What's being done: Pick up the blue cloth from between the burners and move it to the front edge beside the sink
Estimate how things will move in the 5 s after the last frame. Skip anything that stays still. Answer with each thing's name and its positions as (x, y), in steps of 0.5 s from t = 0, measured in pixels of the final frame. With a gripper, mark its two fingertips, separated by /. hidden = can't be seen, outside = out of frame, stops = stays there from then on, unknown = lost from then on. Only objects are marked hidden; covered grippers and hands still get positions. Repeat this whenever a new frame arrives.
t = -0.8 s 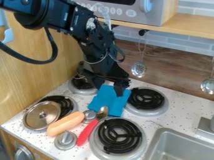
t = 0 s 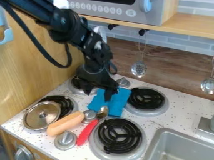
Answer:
blue cloth: (110, 100) (110, 100) (110, 100) (110, 100) (110, 100) (110, 101) (109, 101) (106, 97) (107, 89) (105, 82) (113, 85)
black robot gripper: (87, 95)/(107, 102) (89, 94)/(108, 99) (90, 92)/(108, 97) (90, 94)/(108, 98) (90, 98)/(107, 102) (89, 101)/(107, 105) (94, 103)/(104, 105) (95, 100)/(101, 102) (96, 86)/(101, 87) (94, 76)/(100, 77) (101, 78)/(107, 79)

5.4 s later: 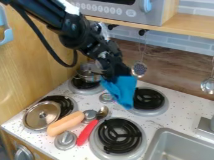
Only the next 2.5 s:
blue cloth: (121, 89) (136, 104) (142, 115) (146, 126) (140, 139) (136, 146)
black robot gripper: (109, 82)/(115, 84) (124, 98)/(130, 100) (130, 113)/(136, 115) (133, 127)/(139, 129) (126, 135)/(132, 138) (122, 141)/(129, 144)

